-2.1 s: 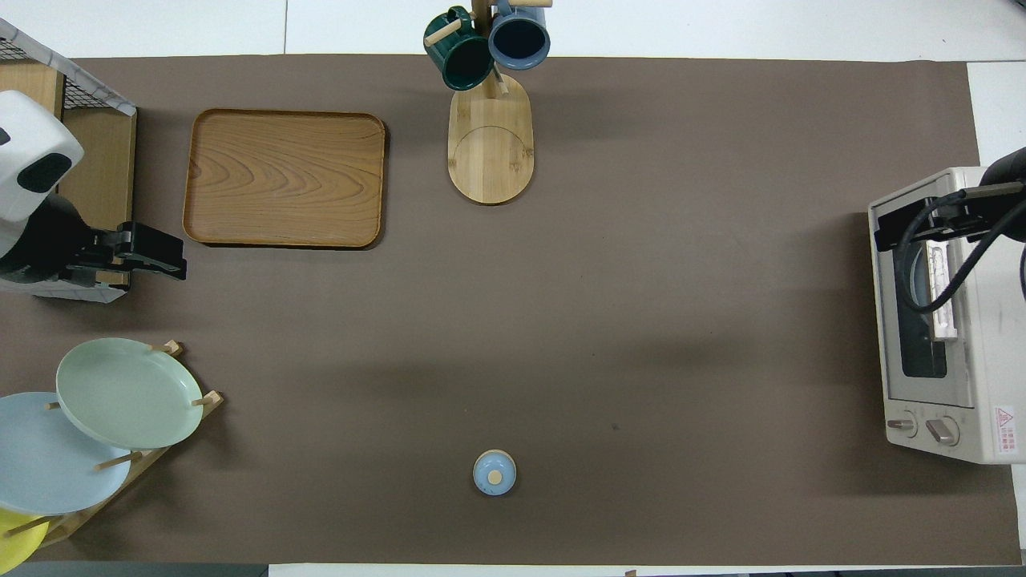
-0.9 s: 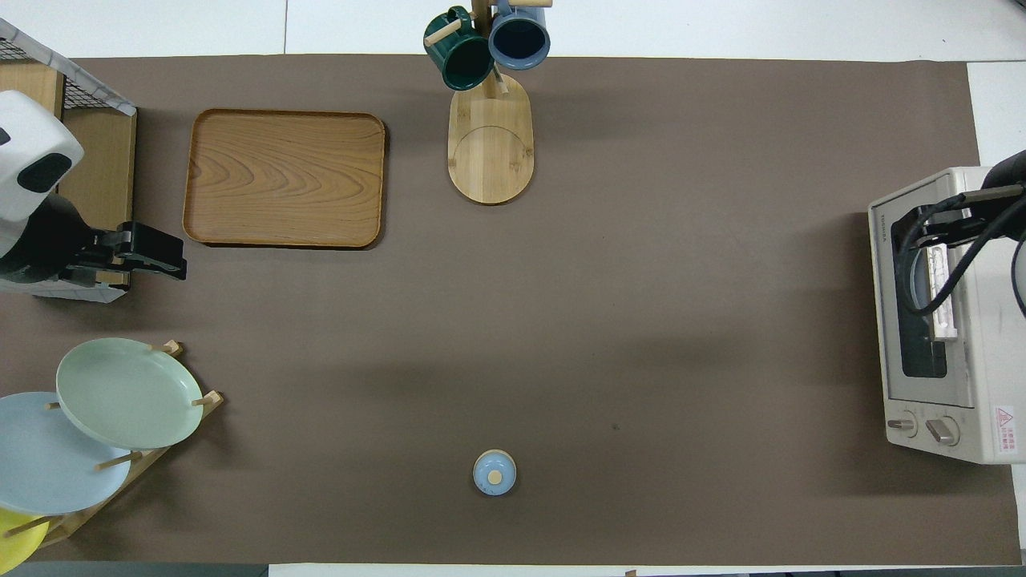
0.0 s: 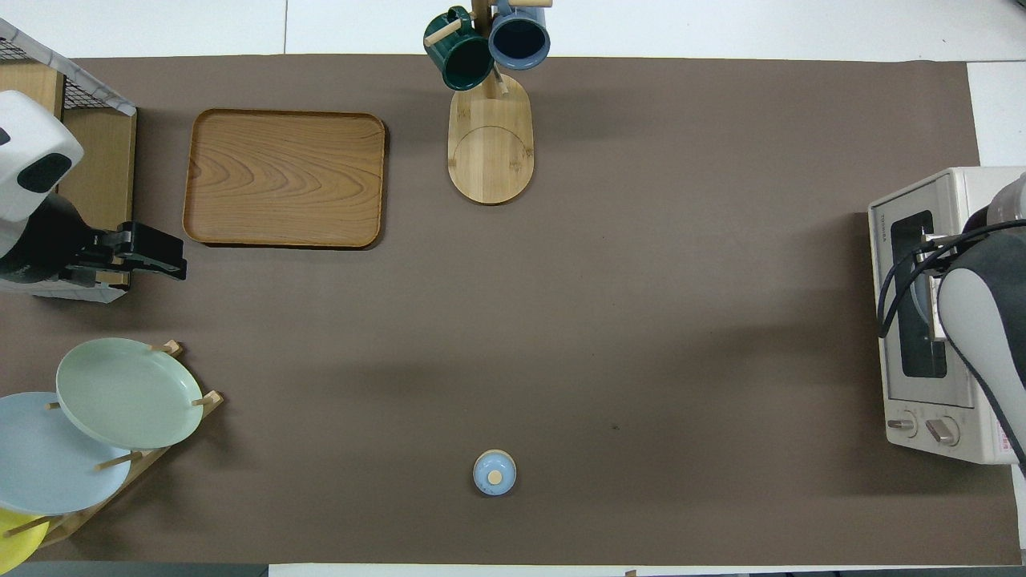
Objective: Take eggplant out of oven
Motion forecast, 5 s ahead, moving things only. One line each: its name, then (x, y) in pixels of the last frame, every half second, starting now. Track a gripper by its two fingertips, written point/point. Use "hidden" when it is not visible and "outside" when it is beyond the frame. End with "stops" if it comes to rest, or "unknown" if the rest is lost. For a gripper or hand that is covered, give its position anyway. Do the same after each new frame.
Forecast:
toaster oven door: (920, 295) (920, 295) (919, 295) (911, 295) (883, 295) (862, 297) (834, 300) stops
light blue plate: (946, 287) (946, 287) (946, 287) hidden hidden hidden (946, 287) (946, 287) hidden hidden (904, 282)
robot's right gripper: (939, 269)/(938, 269) (936, 277)/(935, 277) (932, 281)/(931, 281) (914, 282)/(914, 282) (853, 285)/(853, 285) (794, 286)/(793, 287) (771, 289)/(770, 289) (762, 289)/(761, 289) (827, 279)/(791, 281) (869, 288)/(817, 292) (860, 295)/(823, 298)

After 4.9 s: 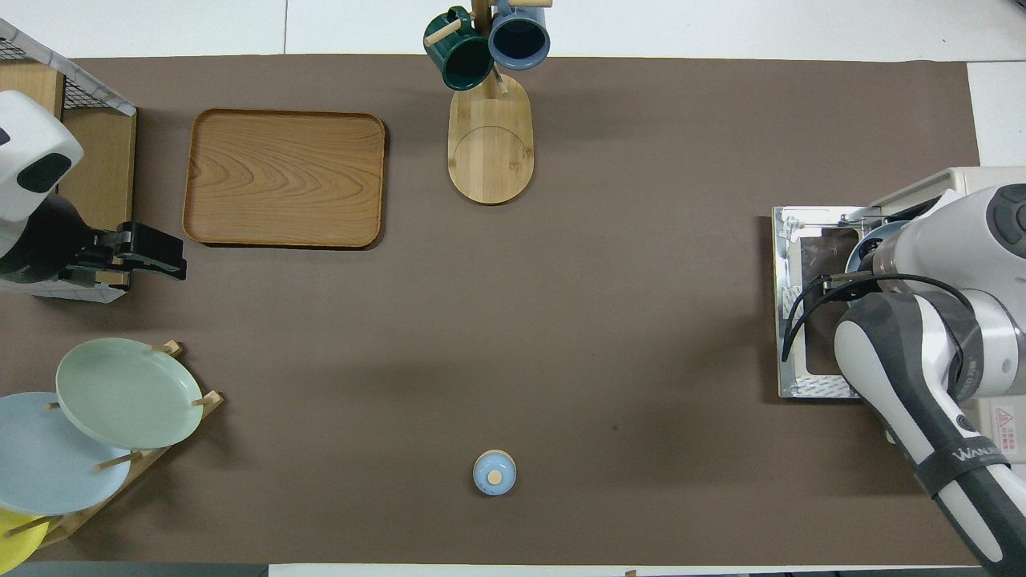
light blue plate: (904, 282) (901, 281) hidden (784, 276) (621, 291) (538, 306) (506, 318) stops
dark purple eggplant: (907, 274) (903, 273) hidden hidden (611, 279) (554, 292) (518, 307) (504, 322) stops
robot's left gripper: (176, 267)/(90, 275) (176, 267)/(90, 275) (176, 267)/(90, 275) (175, 267)/(90, 275) (175, 266)/(89, 274) (175, 259)/(89, 267) (174, 253)/(88, 261) (164, 250)/(78, 260) (184, 232)/(103, 257) (304, 220)/(238, 263) (409, 215)/(367, 266)
robot's right gripper: (861, 294)/(823, 297) (844, 301)/(838, 301) (807, 298)/(806, 298) (686, 304)/(685, 305) (534, 307)/(532, 307) (466, 323)/(465, 323) (450, 332)/(445, 334) (488, 306)/(468, 311) (662, 282)/(661, 282) (739, 305)/(739, 306) (747, 308)/(746, 308)

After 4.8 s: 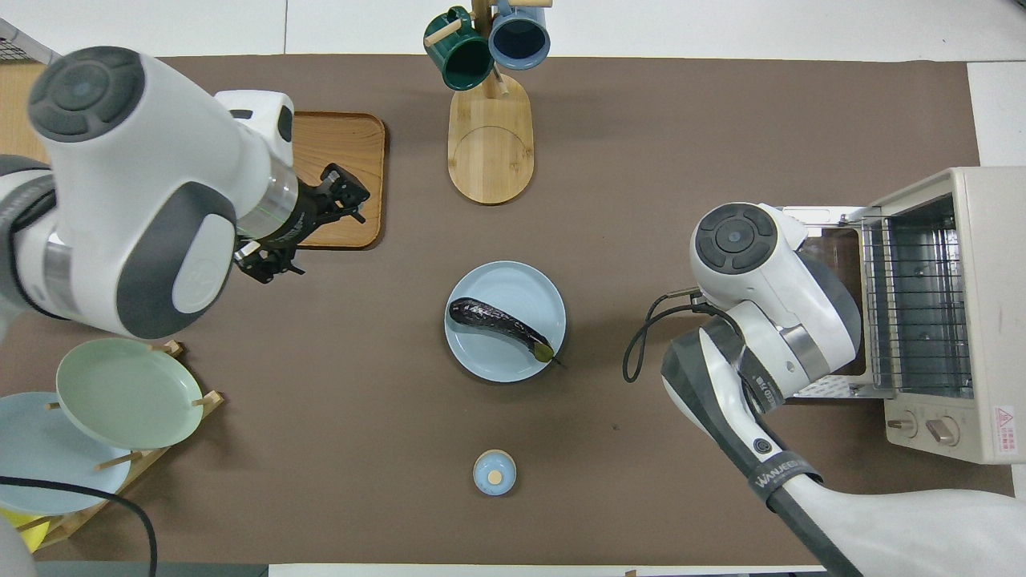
toaster oven door: (829, 301) (829, 301) (829, 301) (829, 301) (840, 298) (890, 295) (920, 295) stops
dark purple eggplant: (502, 325) (502, 325) (503, 326) (505, 327) (507, 327) (507, 324) (507, 324) (508, 320) (490, 305) (400, 255) (299, 205)
robot's left gripper: (374, 213)/(323, 262) (460, 233)/(425, 284) (483, 253)/(459, 304) (493, 265)/(475, 318) (493, 268)/(474, 321) (493, 266)/(474, 320) (494, 276)/(479, 331) (495, 282)/(485, 325) (488, 284)/(481, 307) (386, 211)/(370, 233) (287, 169)/(266, 183)
robot's right gripper: (742, 306)/(742, 306) (755, 308)/(755, 308) (763, 312)/(762, 312) (769, 310)/(768, 310) (786, 308)/(785, 308) (890, 300)/(889, 300) (952, 309)/(934, 314) (942, 293)/(881, 309) (944, 268)/(863, 286) (951, 266)/(869, 278) (952, 261)/(869, 270)

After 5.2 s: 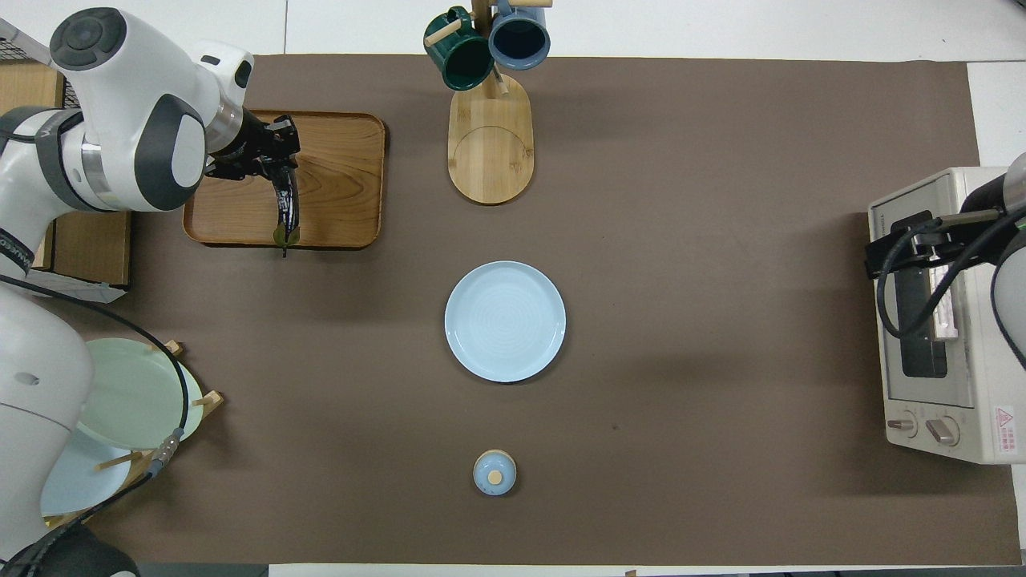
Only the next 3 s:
robot's left gripper: (289, 159)/(268, 170) (290, 160)/(268, 168) (298, 157)/(254, 170) (235, 136)/(166, 156) (165, 203)/(80, 223) (172, 272)/(88, 290) (164, 289)/(80, 311)
robot's right gripper: (959, 259)/(875, 268) (982, 258)/(895, 265) (998, 263)/(910, 268) stops

